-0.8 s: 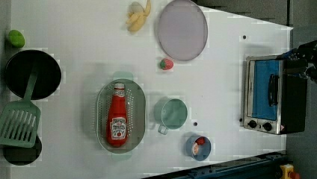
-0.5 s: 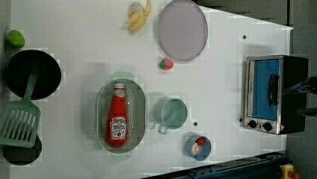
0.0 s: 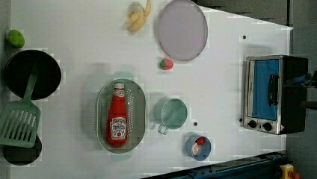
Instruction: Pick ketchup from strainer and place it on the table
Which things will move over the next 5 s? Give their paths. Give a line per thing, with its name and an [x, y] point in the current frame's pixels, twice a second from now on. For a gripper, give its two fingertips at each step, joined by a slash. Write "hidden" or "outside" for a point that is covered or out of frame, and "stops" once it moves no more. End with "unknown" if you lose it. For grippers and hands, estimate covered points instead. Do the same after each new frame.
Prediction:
red ketchup bottle: [117, 118] [117, 118] [117, 118] [117, 118] [117, 118] [118, 115] [119, 113] [123, 113] [142, 111] [186, 81] [205, 74]
black robot gripper: [284, 84]/[301, 104] [204, 111]/[214, 125] [139, 131]/[144, 140] [127, 131]/[131, 138] [115, 131]/[118, 136] [109, 125]/[113, 129] [107, 119]/[112, 122] [109, 120]/[116, 124] [127, 117]/[135, 122] [174, 83]/[183, 93] [196, 74]/[204, 85]

